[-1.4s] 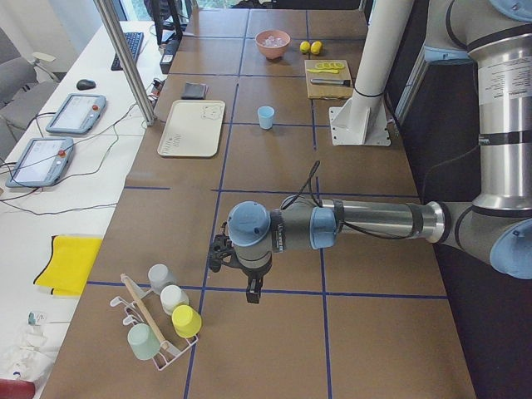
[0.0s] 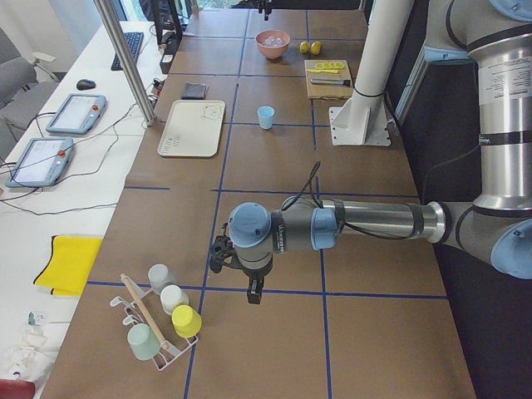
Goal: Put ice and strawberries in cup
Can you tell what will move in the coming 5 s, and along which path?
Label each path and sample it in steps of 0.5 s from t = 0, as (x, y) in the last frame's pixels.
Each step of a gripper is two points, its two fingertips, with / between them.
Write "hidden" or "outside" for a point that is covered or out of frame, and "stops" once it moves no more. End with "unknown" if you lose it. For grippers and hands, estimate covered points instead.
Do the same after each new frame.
clear ice cube: (268, 41) (268, 41) (268, 41) (268, 41) (268, 41) (268, 41) (264, 50) (260, 59) (256, 68) (260, 83) (264, 98)
right gripper: (266, 21)/(268, 18) (268, 29)/(266, 26) (270, 37)/(264, 34) (271, 41)/(264, 38) (270, 41)/(265, 38) (269, 41)/(266, 39) (264, 51)/(263, 48) (260, 60)/(259, 58) (256, 70)/(256, 67) (260, 84)/(260, 81) (264, 99)/(265, 96)

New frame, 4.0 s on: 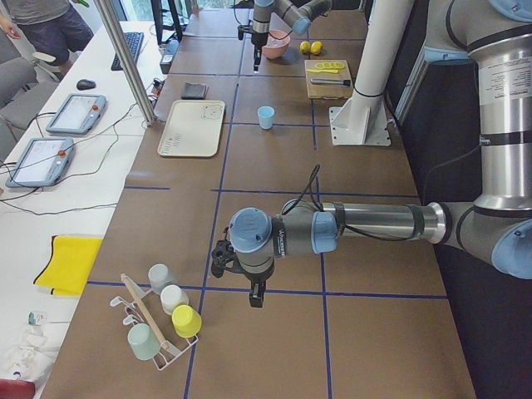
clear ice cube: (256, 69) (260, 84) (265, 99) (267, 106) hidden hidden hidden hidden hidden hidden hidden
right gripper: (256, 71)/(256, 67) (260, 85)/(261, 82) (264, 100)/(265, 97) (265, 106)/(267, 104) (263, 105)/(265, 101) (261, 103)/(264, 99) (260, 86)/(262, 82) (261, 56)/(263, 52) (267, 40)/(269, 36) (273, 25)/(274, 22) (272, 28)/(273, 25)

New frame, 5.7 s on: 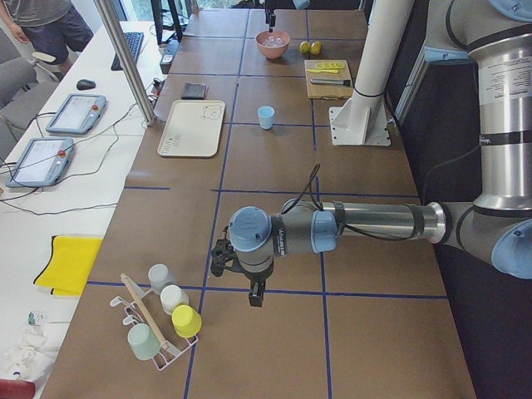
clear ice cube: (271, 40) (271, 40) (271, 40) (271, 40) (271, 40) (271, 40) (271, 40) (266, 41) (259, 42) (251, 43) (254, 65)
right gripper: (270, 32)/(272, 29) (269, 36)/(270, 33) (269, 39)/(270, 36) (270, 40)/(271, 37) (272, 42)/(272, 38) (272, 42)/(272, 38) (271, 41)/(271, 38) (266, 42)/(266, 39) (259, 43)/(259, 41) (251, 45)/(251, 42) (254, 66)/(254, 64)

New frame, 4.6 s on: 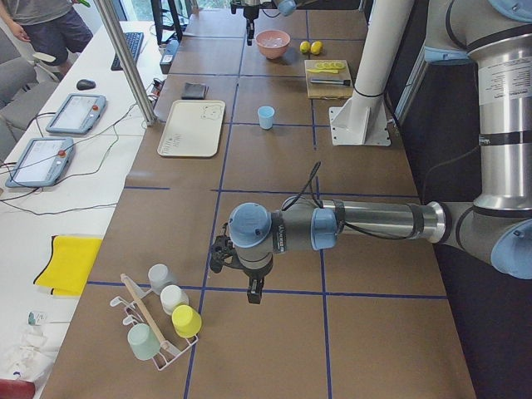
clear ice cube: (249, 43) (255, 69) (261, 96) hidden hidden hidden hidden hidden hidden hidden hidden
right gripper: (249, 45)/(249, 42) (255, 71)/(255, 68) (261, 97)/(261, 94) (263, 103)/(264, 99) (264, 102)/(266, 99) (263, 93)/(264, 89) (257, 63)/(256, 59) (265, 49)/(264, 46) (274, 35)/(272, 32) (277, 33)/(275, 30) (278, 37)/(275, 33)

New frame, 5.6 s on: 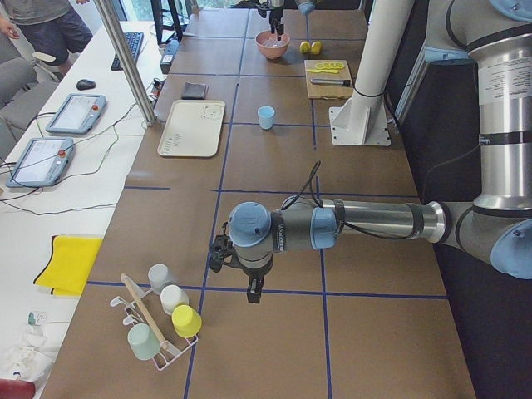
clear ice cube: (280, 41) (280, 41) (280, 41) (280, 40) (280, 37) (277, 35) (269, 35) (263, 42) (262, 60) (265, 81) (270, 104)
right gripper: (279, 41)/(274, 37) (280, 41)/(276, 37) (281, 42)/(278, 38) (282, 42)/(279, 38) (281, 38)/(279, 36) (278, 36)/(276, 34) (269, 37)/(269, 35) (263, 43)/(263, 41) (262, 62)/(262, 59) (265, 83)/(265, 80) (270, 105)/(271, 102)

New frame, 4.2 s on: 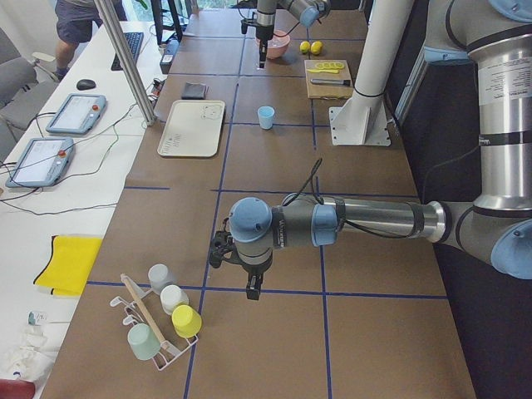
clear ice cube: (261, 67) (266, 89) (270, 104) hidden hidden hidden hidden hidden hidden hidden hidden
left gripper: (252, 299)/(254, 289) (252, 300)/(254, 290) (253, 300)/(254, 290) (253, 300)/(254, 290) (248, 296)/(250, 286) (243, 293)/(245, 283) (230, 286)/(234, 277) (222, 281)/(226, 272) (214, 277)/(219, 268) (227, 262)/(231, 254) (242, 247)/(244, 240)
right gripper: (261, 68)/(262, 65) (266, 91)/(267, 87) (270, 106)/(271, 103) (271, 108)/(273, 104) (263, 92)/(263, 88) (254, 76)/(254, 72) (244, 52)/(244, 47) outside outside outside outside

